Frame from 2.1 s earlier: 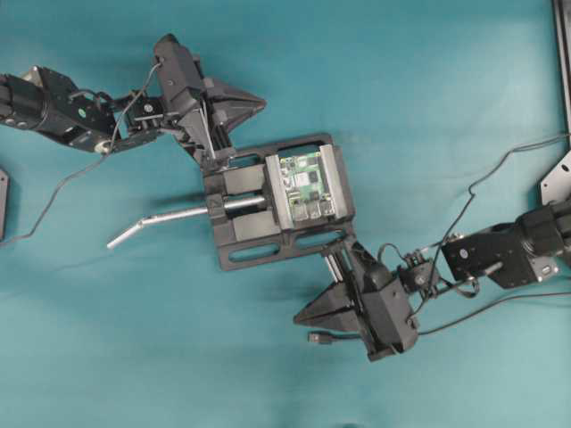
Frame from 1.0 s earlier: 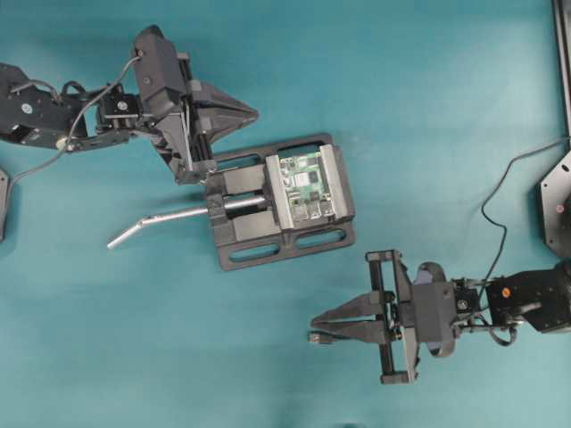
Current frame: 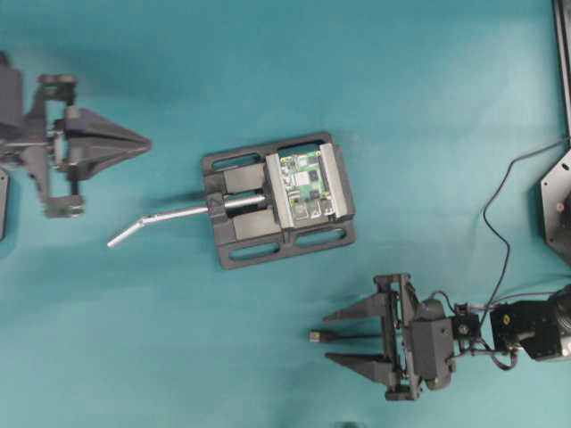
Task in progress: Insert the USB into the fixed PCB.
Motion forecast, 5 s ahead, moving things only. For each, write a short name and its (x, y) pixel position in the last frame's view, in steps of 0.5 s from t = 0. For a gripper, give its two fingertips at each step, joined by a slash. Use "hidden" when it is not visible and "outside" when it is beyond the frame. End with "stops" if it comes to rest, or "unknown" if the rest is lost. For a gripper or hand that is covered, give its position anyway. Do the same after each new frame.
black USB cable plug: (321, 336) (321, 335) (321, 334) (322, 337) (322, 340) (321, 336) (318, 300) (326, 261) (339, 256) (348, 256) (341, 255)
robot's left gripper: (150, 144)/(151, 151) (70, 149)/(70, 157) (57, 137)/(57, 144) (58, 150)/(58, 157) stops
robot's right gripper: (328, 364)/(326, 318) (328, 358)/(327, 313) (331, 359)/(330, 315) (334, 352)/(333, 325) (334, 346)/(334, 329) (332, 343)/(332, 327) (321, 309)/(326, 293) (330, 271)/(341, 259) (338, 267)/(352, 259) (347, 266)/(362, 262) (339, 267)/(354, 263)

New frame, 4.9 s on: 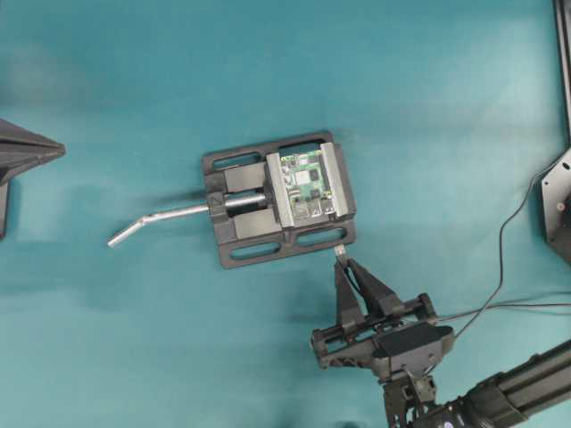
black USB cable plug: (342, 257) (340, 247) (334, 226) (332, 223) (333, 223) (333, 221) stops
robot's right gripper: (339, 268)/(354, 264) (336, 255)/(351, 252) (330, 236)/(345, 234) (328, 233)/(343, 230) (328, 232)/(344, 229) (328, 229)/(343, 226) (328, 228)/(343, 225) (327, 227)/(343, 224) (327, 225)/(342, 223) (325, 223)/(340, 220) (325, 221)/(341, 218)

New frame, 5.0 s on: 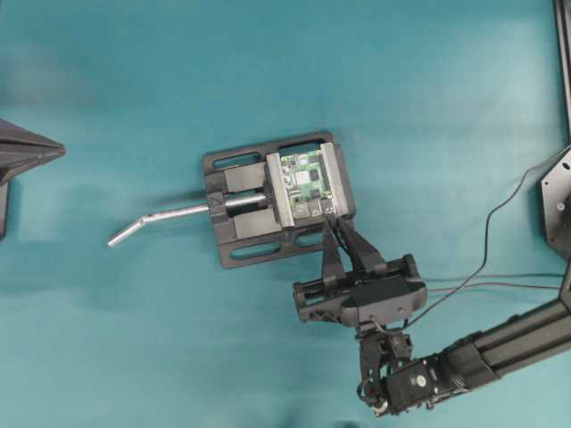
robot's right gripper: (325, 221)/(341, 218) (325, 220)/(340, 218) (324, 220)/(340, 217) (324, 220)/(339, 217) (324, 221)/(340, 218) (325, 224)/(340, 221) (324, 225)/(339, 222) (319, 227)/(343, 222) (319, 231)/(343, 225) (321, 238)/(346, 231) (350, 230)/(378, 219)

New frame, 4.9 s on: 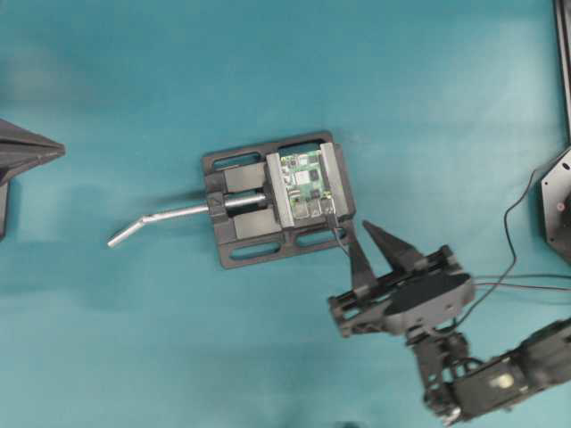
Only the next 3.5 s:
robot's right gripper: (343, 232)/(370, 222) (369, 214)/(411, 190) (404, 185)/(433, 152) (442, 179)/(452, 138) (479, 202)/(478, 156) (494, 223)/(487, 174) (504, 213)/(498, 163) (504, 213)/(498, 163)

